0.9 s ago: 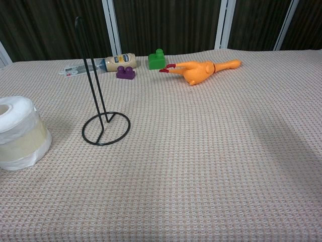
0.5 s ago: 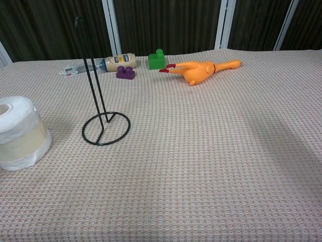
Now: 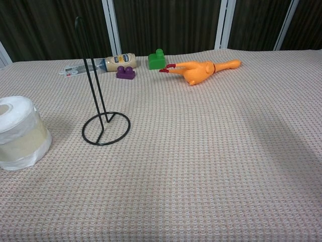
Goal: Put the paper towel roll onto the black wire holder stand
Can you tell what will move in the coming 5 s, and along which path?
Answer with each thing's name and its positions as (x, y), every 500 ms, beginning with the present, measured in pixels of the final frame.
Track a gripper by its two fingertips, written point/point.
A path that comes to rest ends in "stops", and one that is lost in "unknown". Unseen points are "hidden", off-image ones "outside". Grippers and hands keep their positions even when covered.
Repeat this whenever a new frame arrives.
white paper towel roll: (17, 133) (17, 128) (9, 105) (2, 84) hidden (69, 0) (72, 6) (74, 13) (74, 19) (73, 24) (75, 31)
left gripper: outside (9, 132)/(5, 92) outside outside outside outside (60, 0)/(56, 0) (65, 8)/(60, 0) (67, 16)/(61, 0) (66, 21)/(60, 0) (66, 28)/(60, 1)

